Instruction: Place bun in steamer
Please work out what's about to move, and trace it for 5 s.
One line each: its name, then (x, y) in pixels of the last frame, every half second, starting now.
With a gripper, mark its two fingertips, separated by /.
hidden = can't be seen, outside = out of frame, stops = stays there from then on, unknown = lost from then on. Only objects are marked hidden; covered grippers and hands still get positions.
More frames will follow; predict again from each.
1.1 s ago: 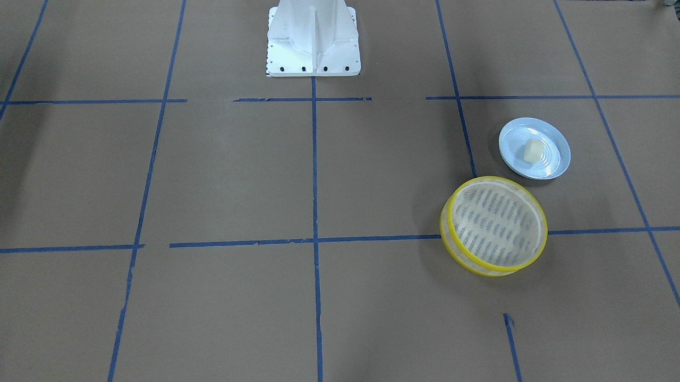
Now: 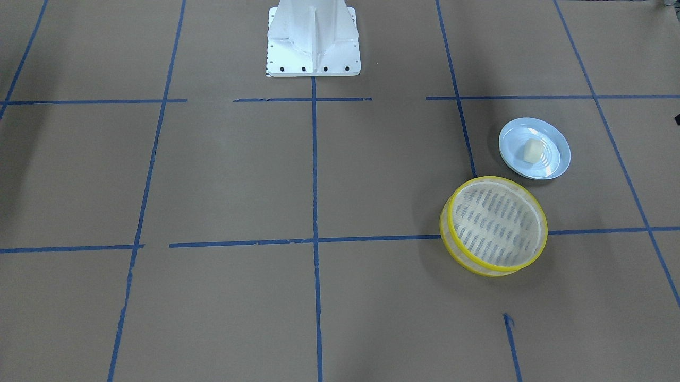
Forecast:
white bun: (533, 151) (533, 151) (533, 151) (533, 151) (532, 150) (530, 150) (523, 159) (512, 181) (501, 202) (494, 215) (492, 215)
robot's left gripper: outside/(675, 121) (614, 150)/(580, 141) (565, 153)/(531, 147) (553, 156)/(521, 151) (545, 155)/(517, 150) (534, 155)/(521, 152) (540, 159)/(531, 157) (537, 211)/(526, 211) (499, 216)/(488, 217) stops

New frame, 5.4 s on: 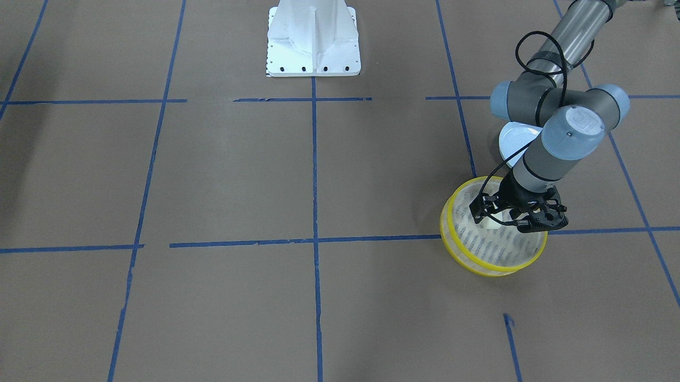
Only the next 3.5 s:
robot's left gripper: (510, 216)/(479, 220) (580, 222)/(541, 223) outside/(667, 173) outside outside outside stops

